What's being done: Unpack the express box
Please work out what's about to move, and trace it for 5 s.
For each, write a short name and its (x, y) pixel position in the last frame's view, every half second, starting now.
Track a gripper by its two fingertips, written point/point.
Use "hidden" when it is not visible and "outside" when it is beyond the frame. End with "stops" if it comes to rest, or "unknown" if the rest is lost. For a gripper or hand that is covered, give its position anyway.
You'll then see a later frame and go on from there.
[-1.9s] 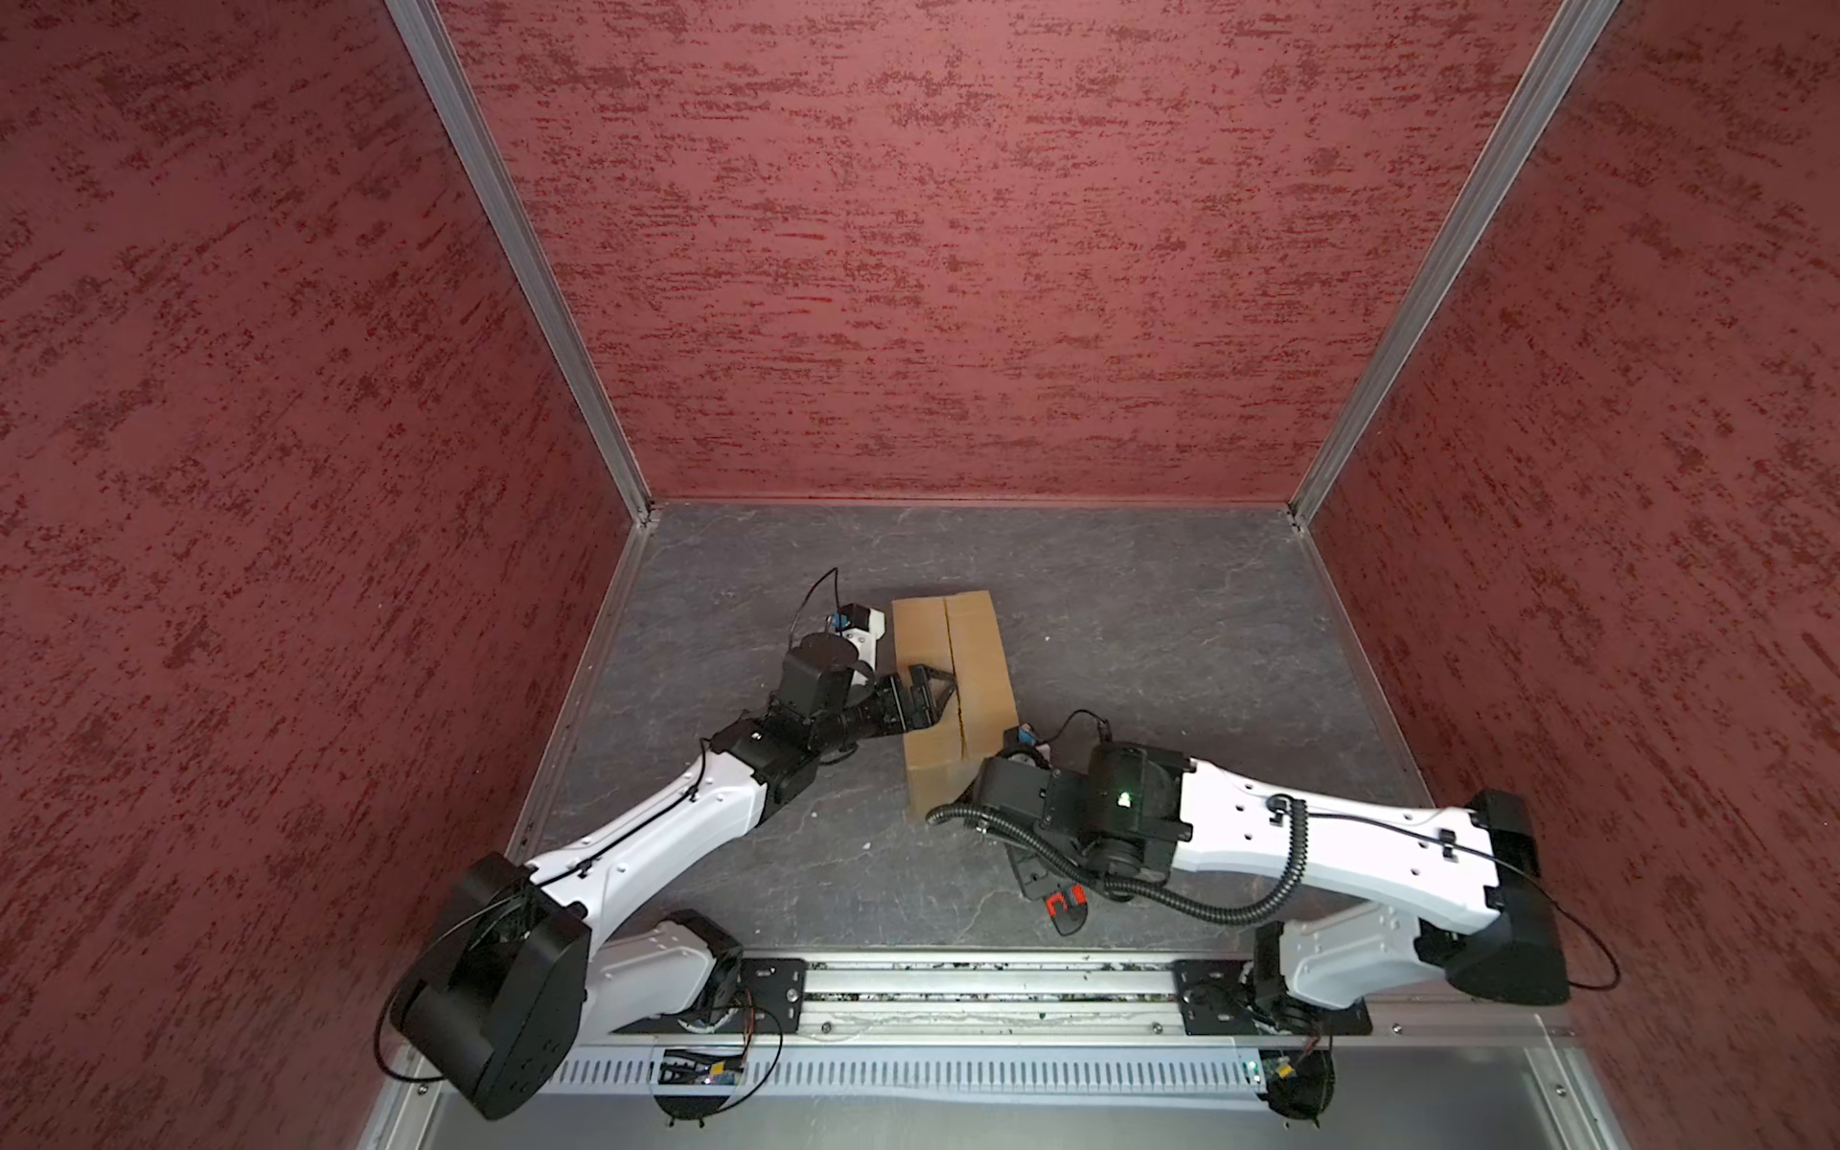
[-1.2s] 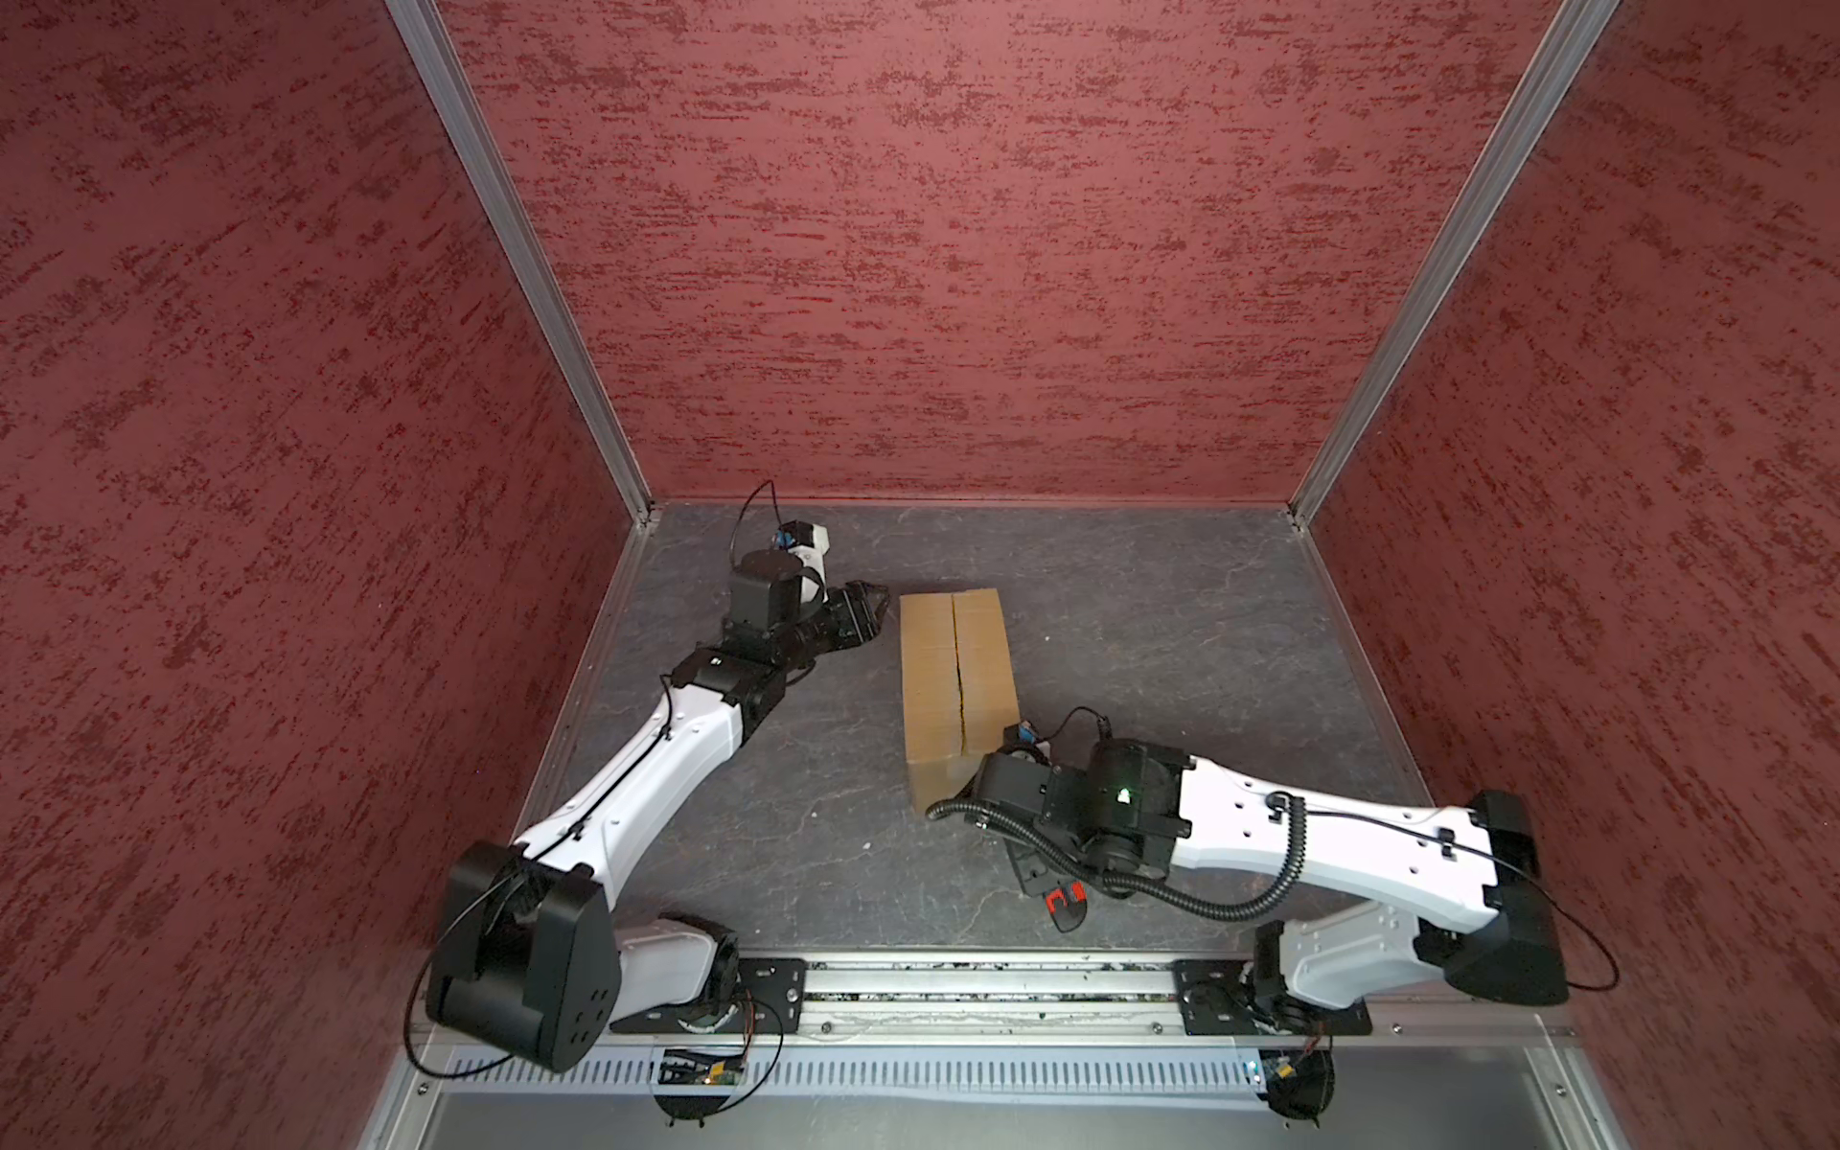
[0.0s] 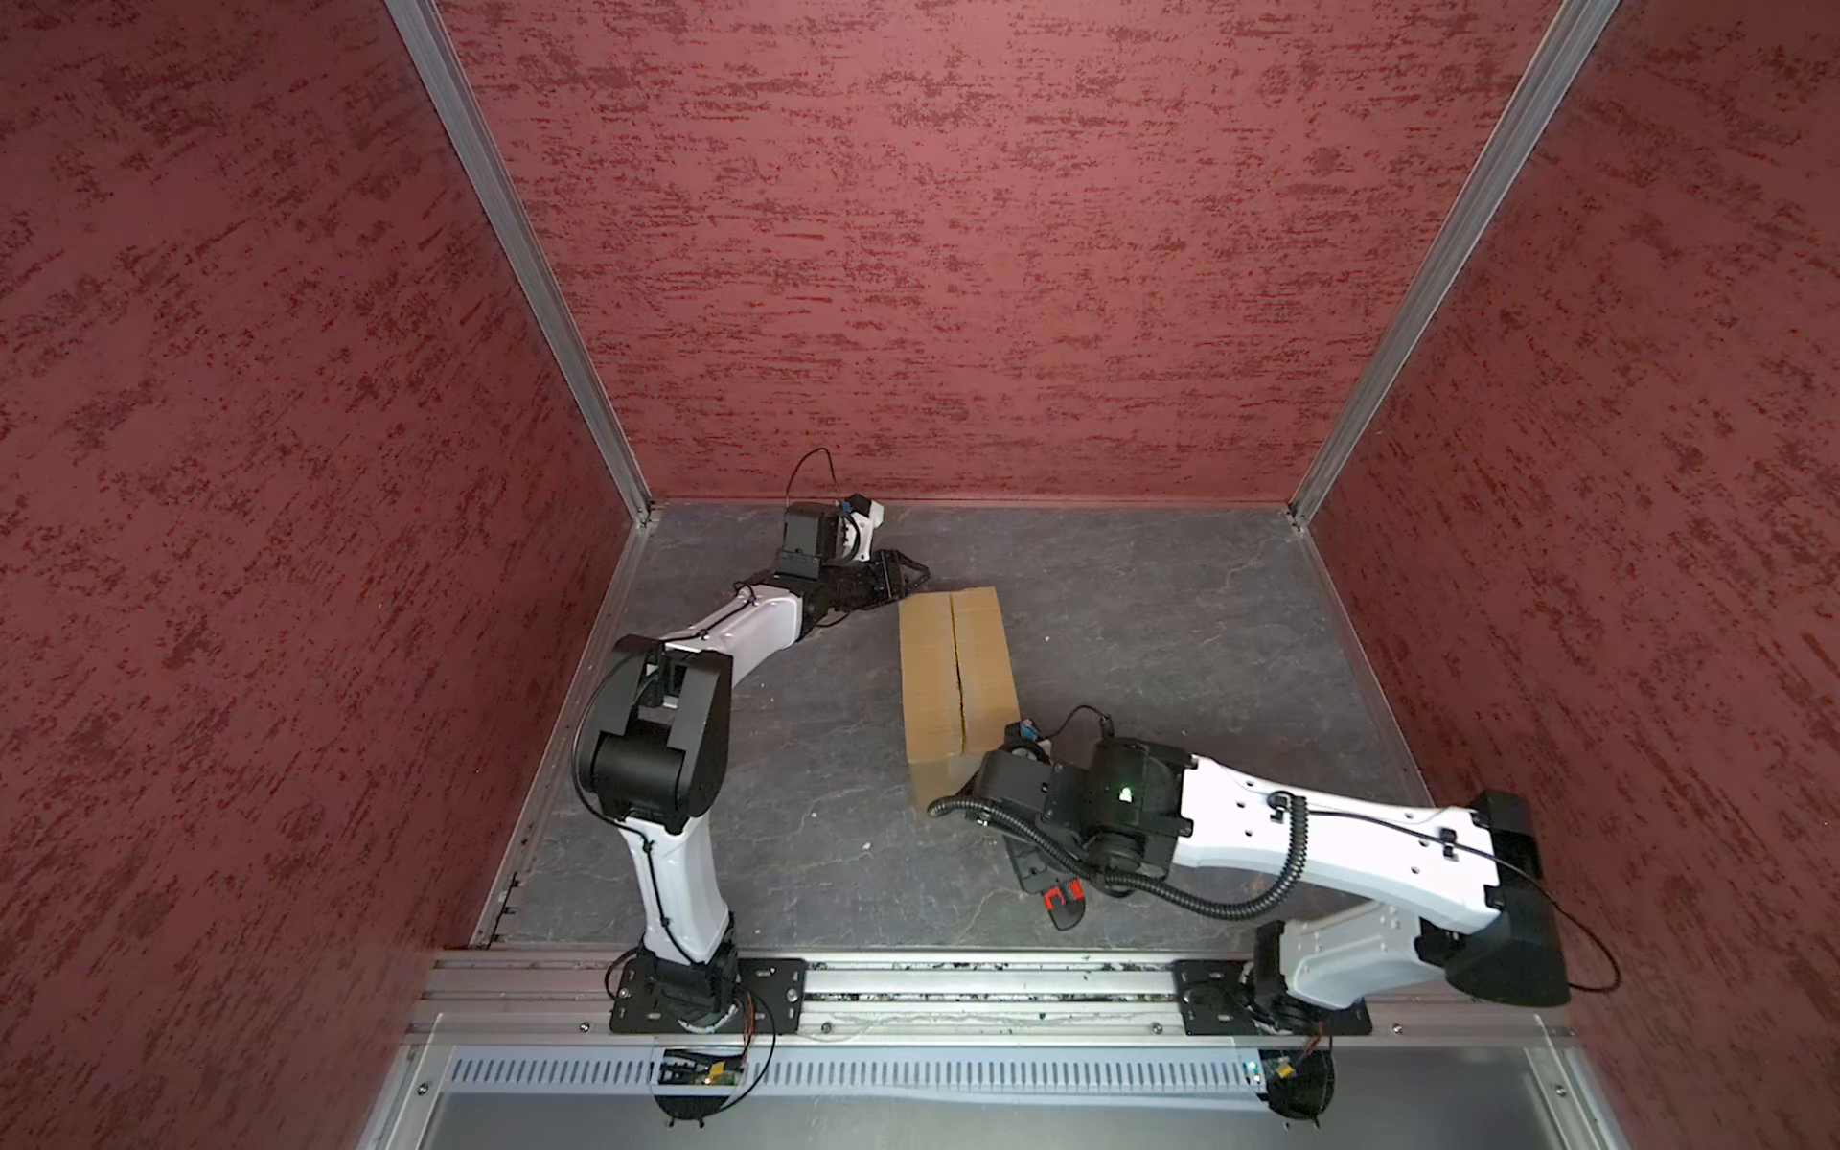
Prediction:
robot's left gripper: (910, 579)/(928, 574) (914, 584)/(931, 578) (925, 592)/(942, 587) (929, 594)/(945, 589) (929, 595)/(946, 590) (928, 597)/(945, 592) (931, 609)/(948, 604) (904, 602)/(930, 592) (869, 644)/(884, 639) (909, 770)/(924, 768) (926, 767)/(942, 765)

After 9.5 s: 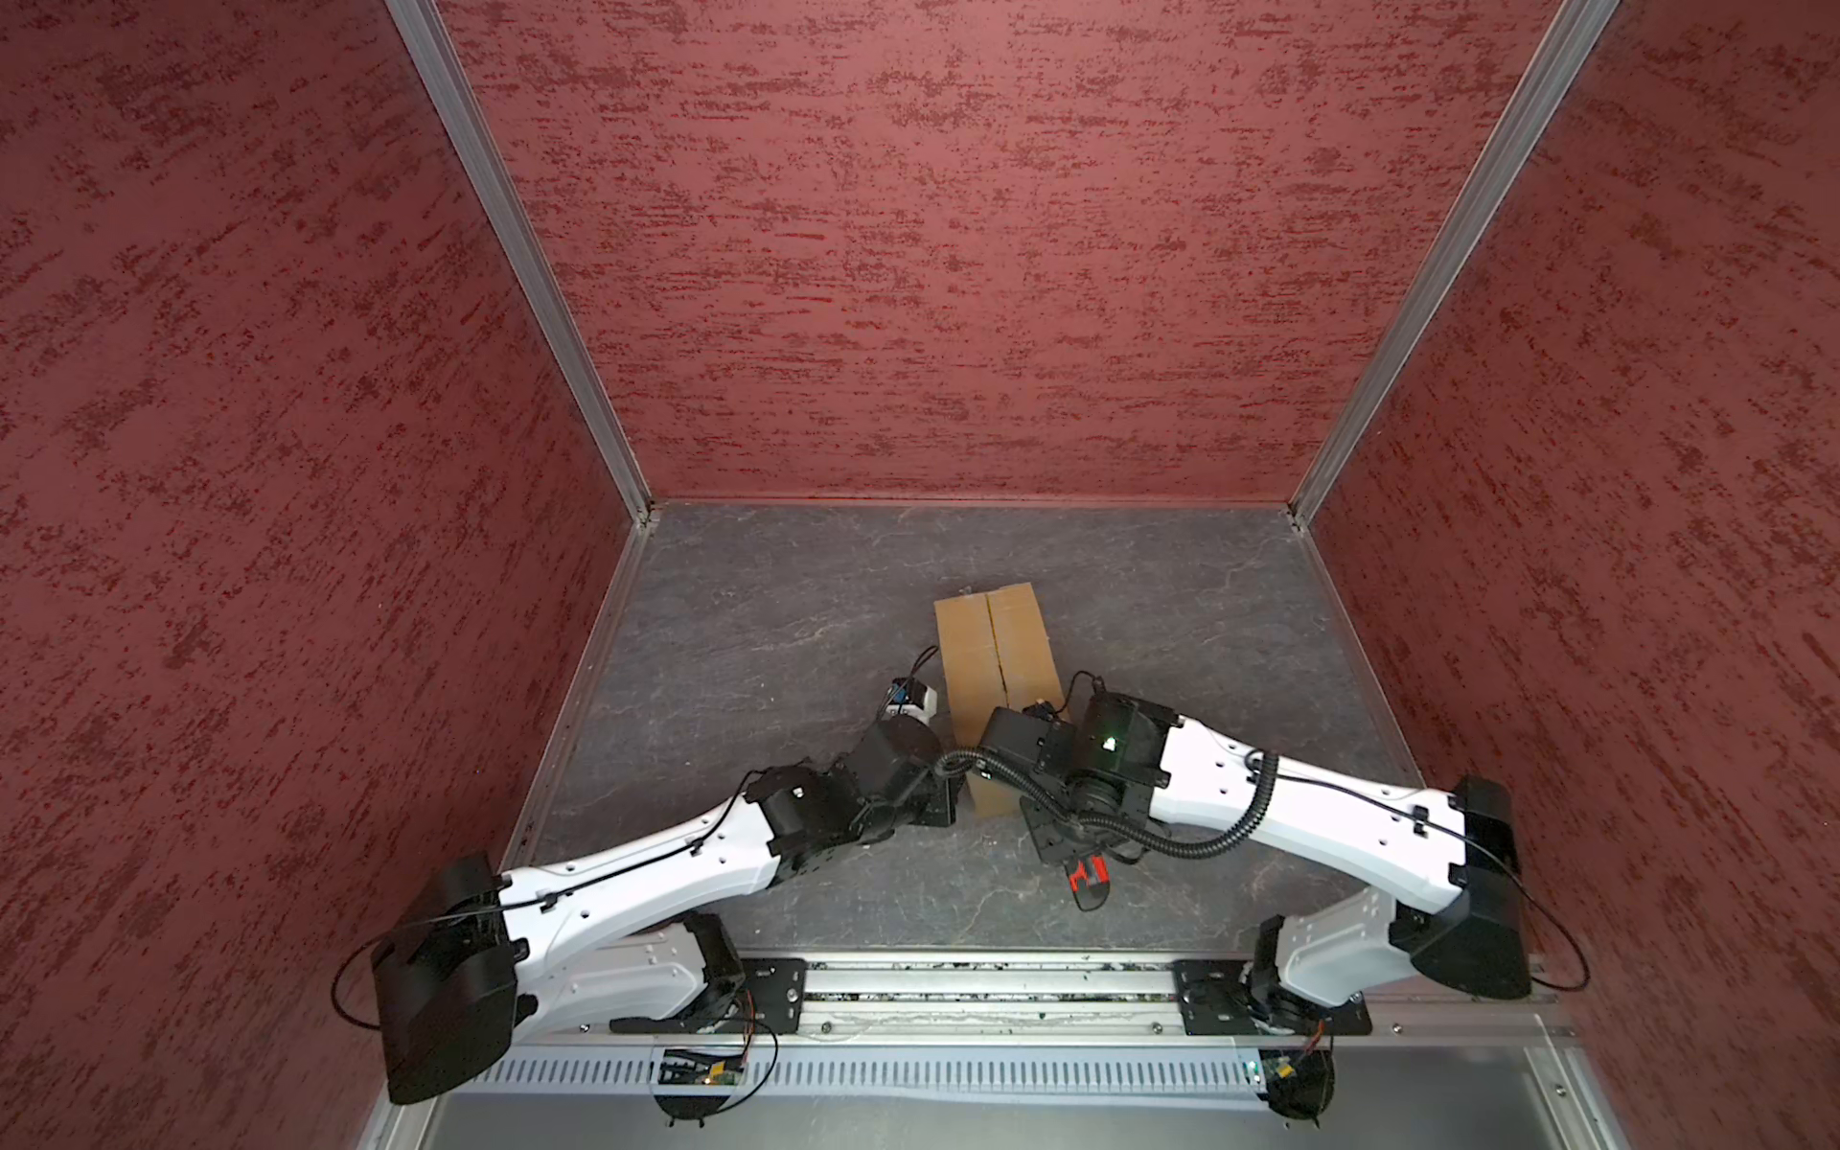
brown cardboard box: (1003, 699) (987, 696) (970, 694) (963, 692) (964, 690) (969, 689) (974, 687) (961, 687) stops
red and black utility knife: (1075, 854) (1056, 849) (1037, 844) (1028, 842) (1027, 842) (1032, 841) (1037, 840) (1027, 836) stops
robot's left gripper: (951, 776)/(966, 777) (929, 750)/(951, 749) (936, 754)/(954, 755) (922, 754)/(941, 755) (917, 754)/(935, 754) (882, 739)/(899, 738) (895, 748)/(910, 747) (928, 758)/(941, 758) (902, 751)/(916, 750) (870, 731)/(893, 726) (874, 718)/(897, 714)
robot's right gripper: (1051, 844)/(1081, 833) (1039, 840)/(1069, 828) (1008, 833)/(1037, 822) (1004, 833)/(1031, 821) (1002, 835)/(1029, 820) (1003, 833)/(1030, 819) (1009, 834)/(1036, 819) (998, 828)/(1025, 813) stops

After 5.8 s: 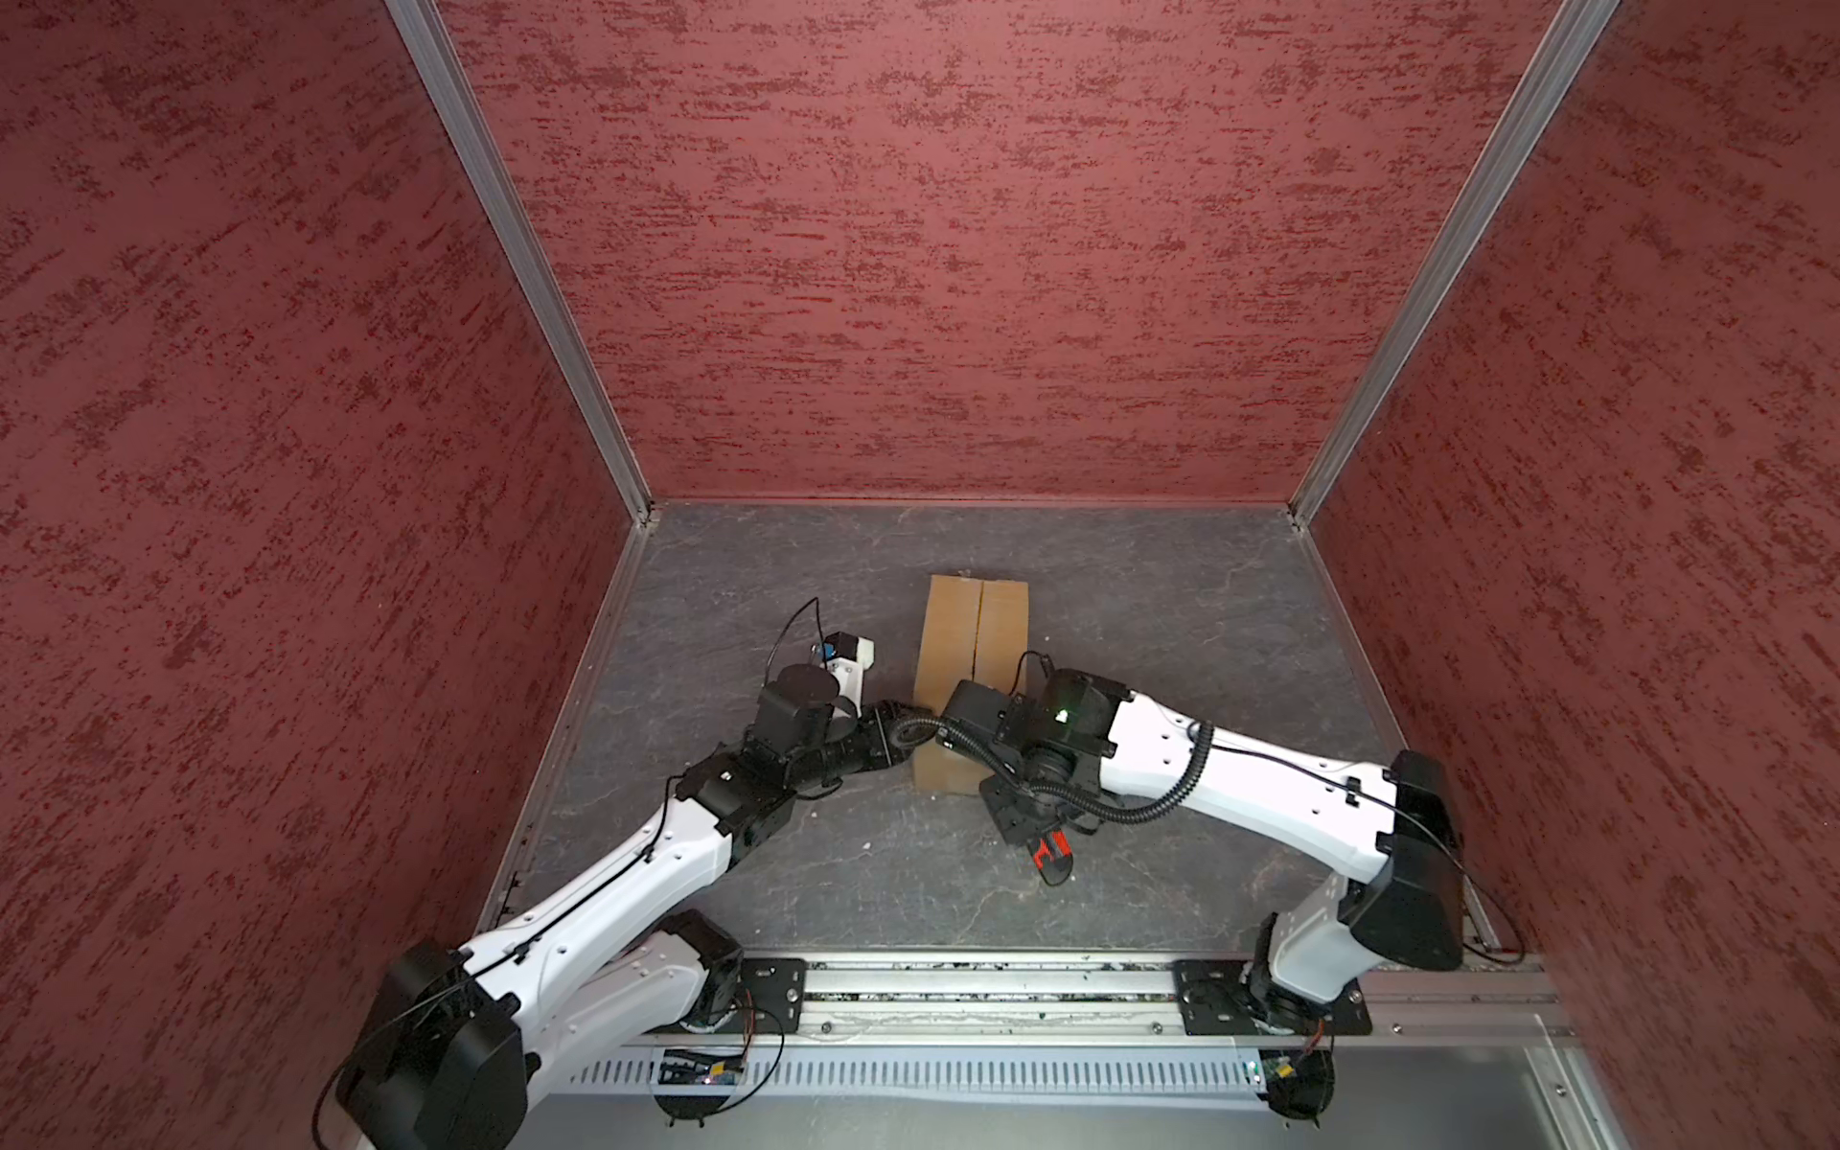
robot's left gripper: (914, 723)/(933, 718) (916, 718)/(936, 714) (918, 713)/(938, 708) (925, 721)/(943, 718) (927, 722)/(943, 719) (904, 698)/(927, 692) (872, 700)/(888, 696) (861, 759)/(885, 755) (869, 728)/(894, 730) (890, 721)/(914, 725) (897, 724)/(921, 729)
robot's right gripper: (1012, 827)/(1039, 812) (1012, 824)/(1039, 809) (1012, 823)/(1039, 808) (1022, 828)/(1048, 812) (1023, 829)/(1050, 813) (999, 817)/(1025, 801) (982, 810)/(1008, 794) (981, 808)/(1007, 793) (981, 808)/(1007, 792) (983, 802)/(1009, 786) (994, 799)/(1020, 782)

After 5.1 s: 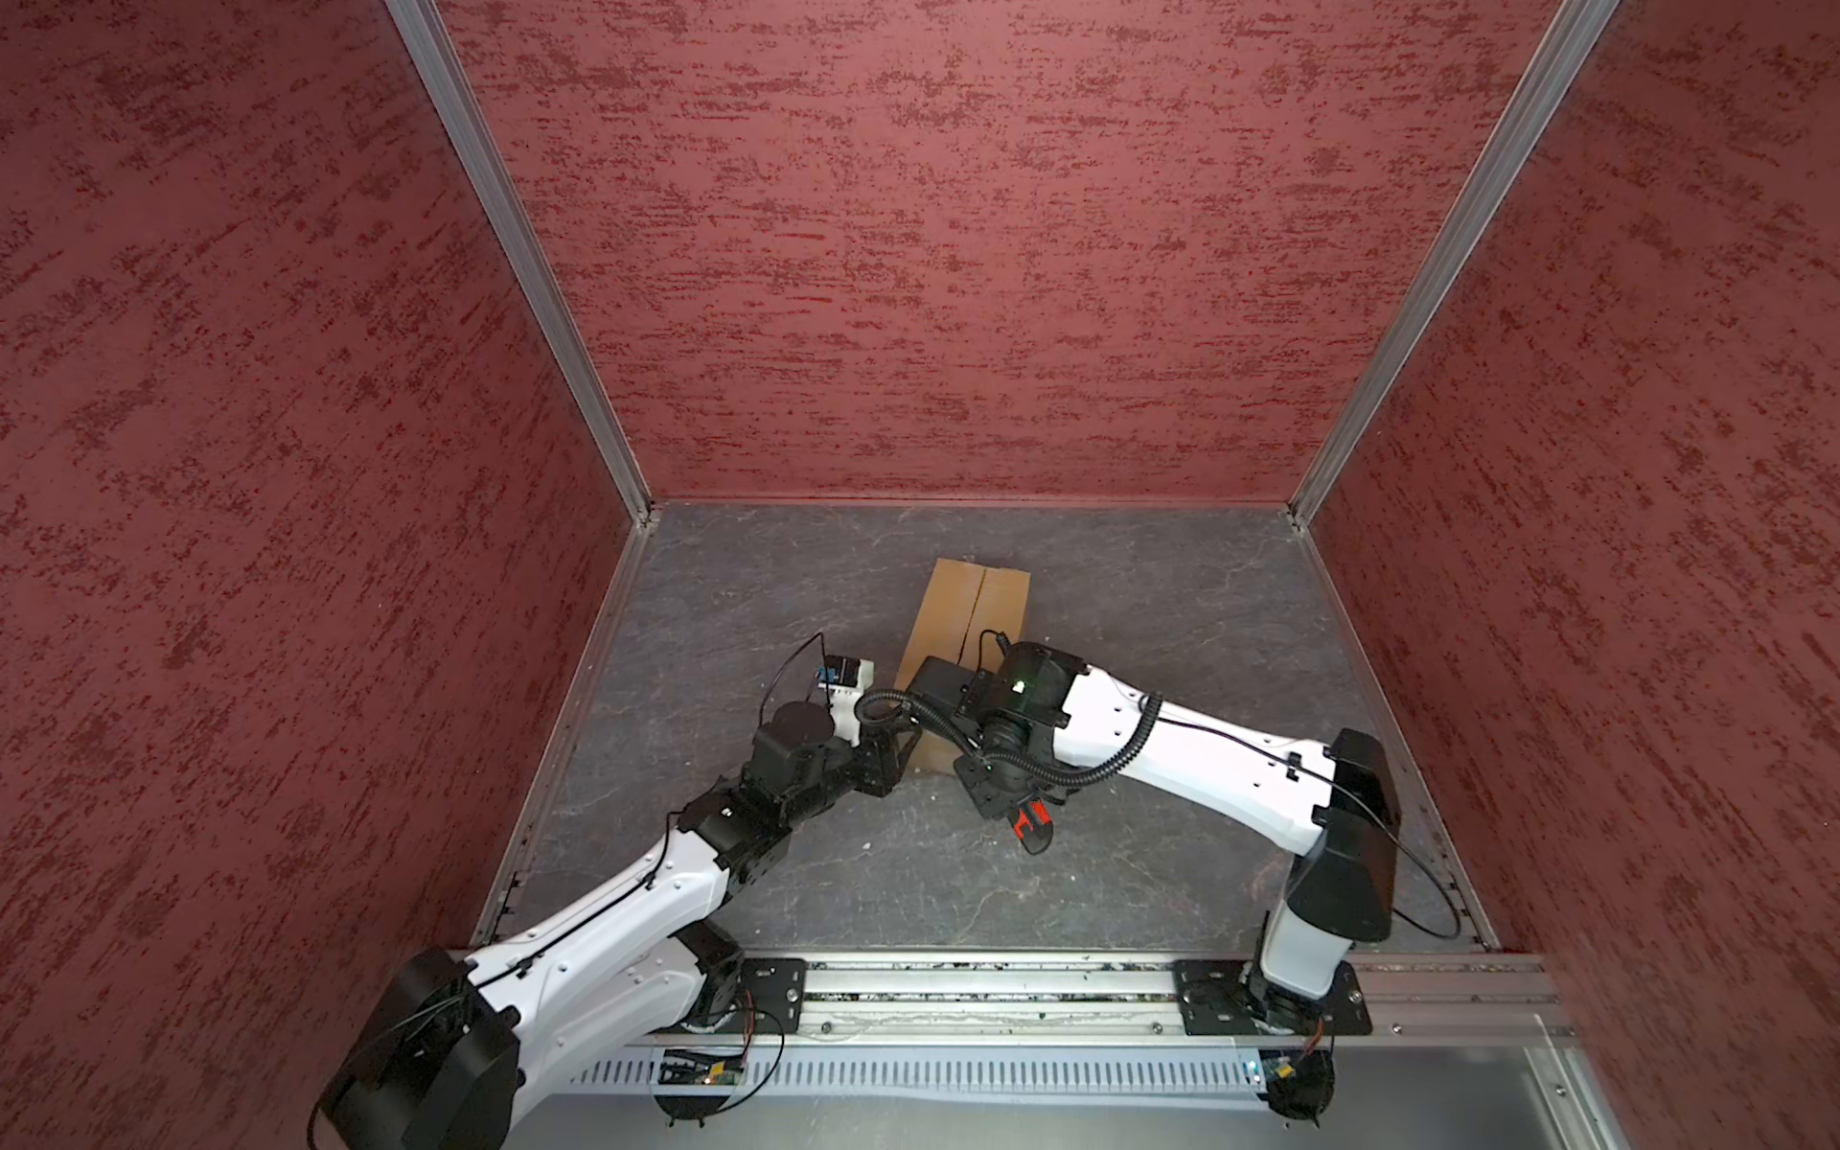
brown cardboard box: (963, 667) (960, 662) (974, 660) (971, 658) (963, 657) (980, 661) (1001, 668) stops
red and black utility knife: (1015, 802) (1017, 798) (1021, 795) (1017, 793) (1009, 793) (1025, 801) (1048, 811) stops
robot's left gripper: (897, 725)/(921, 730) (875, 711)/(899, 713) (885, 702)/(905, 702) (920, 710)/(939, 714) (913, 708)/(936, 714) (912, 702)/(951, 706) (904, 686)/(960, 693) (933, 671)/(983, 673) (967, 670)/(994, 669) (966, 668)/(994, 666) (939, 665)/(968, 661)
robot's right gripper: (996, 798)/(1021, 781) (1001, 789)/(1027, 773) (1004, 787)/(1030, 772) (1008, 787)/(1034, 771) (993, 784)/(1018, 768) (1009, 791)/(1035, 777) (1032, 802)/(1059, 789) (1041, 808)/(1068, 796) stops

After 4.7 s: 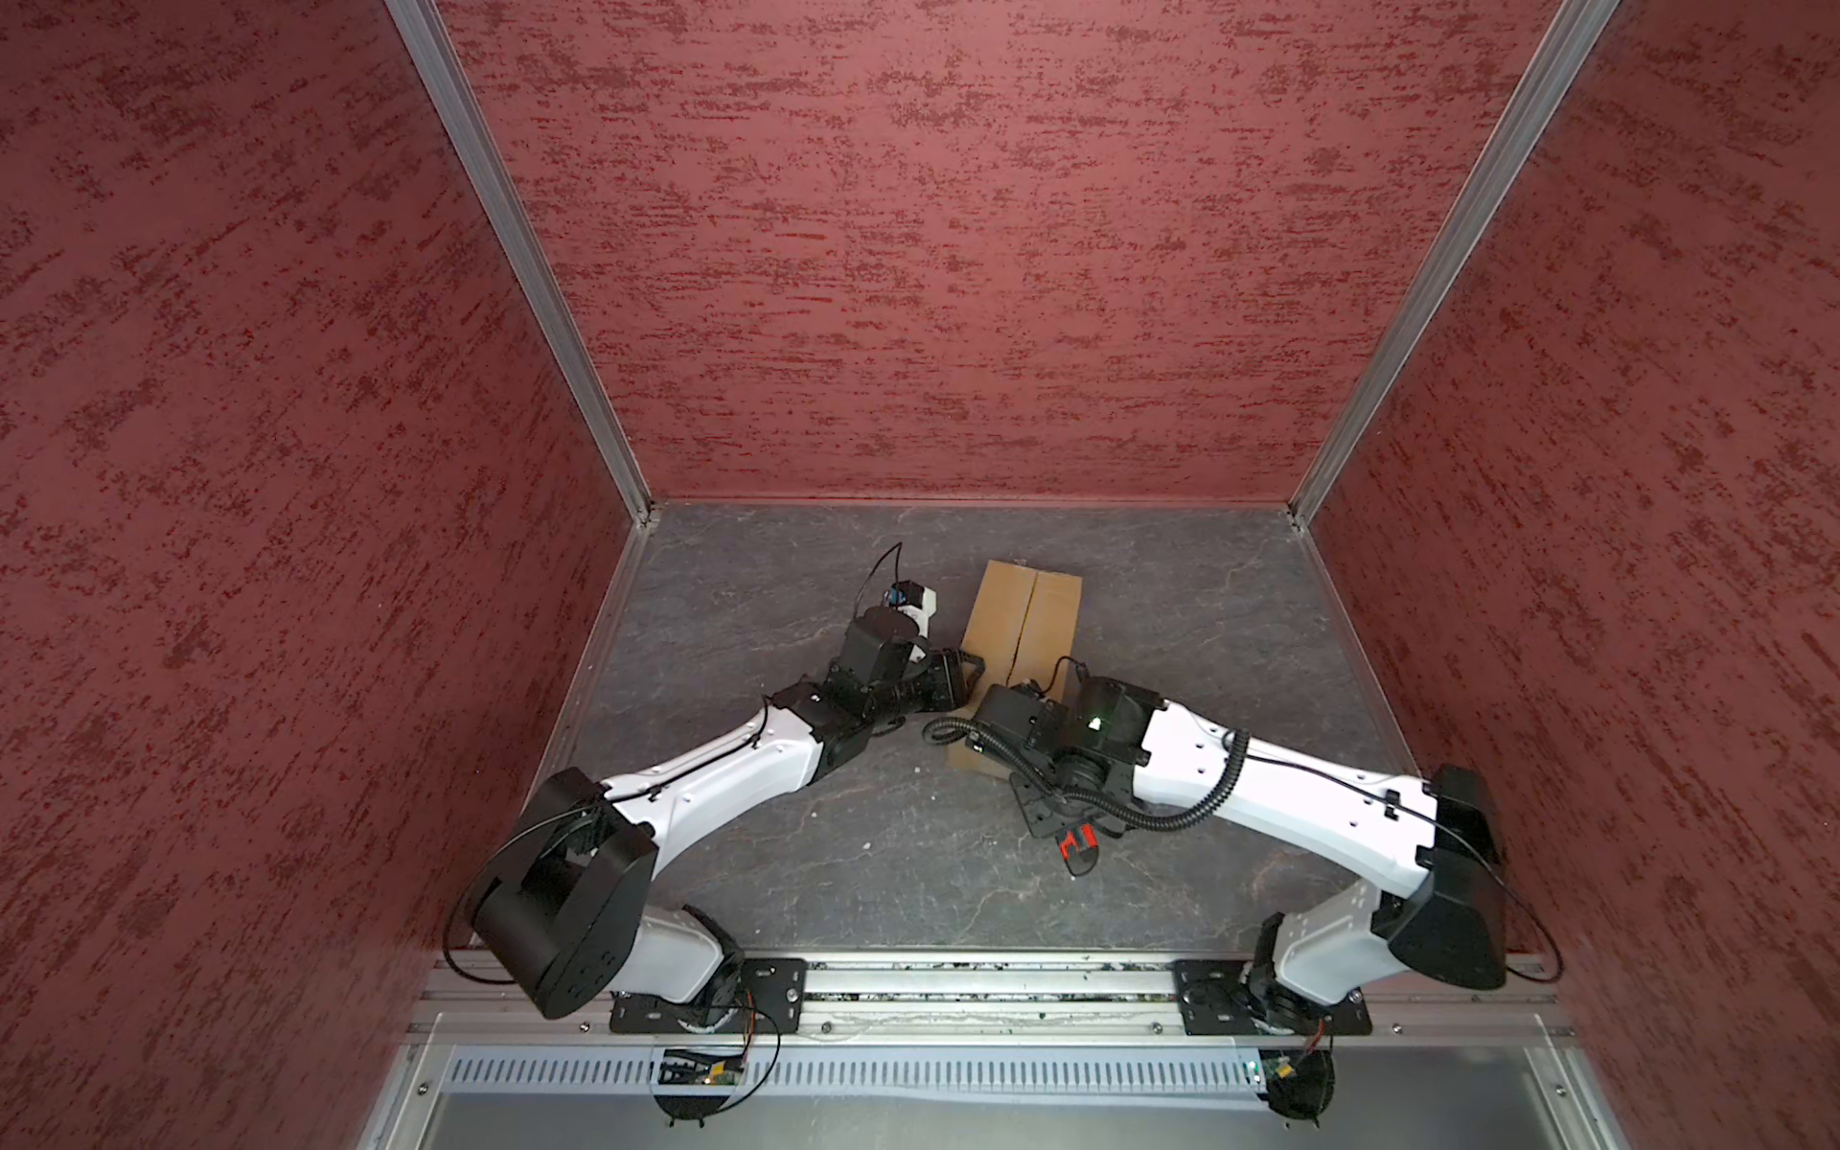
robot's left gripper: (951, 668)/(981, 665) (934, 662)/(965, 657) (934, 662)/(963, 657) (901, 681)/(930, 676) (928, 699)/(952, 696) (950, 722)/(973, 721) (952, 724)/(976, 723) (942, 717)/(966, 715) (942, 718)/(966, 716) (970, 734)/(994, 735) (949, 724)/(997, 724)

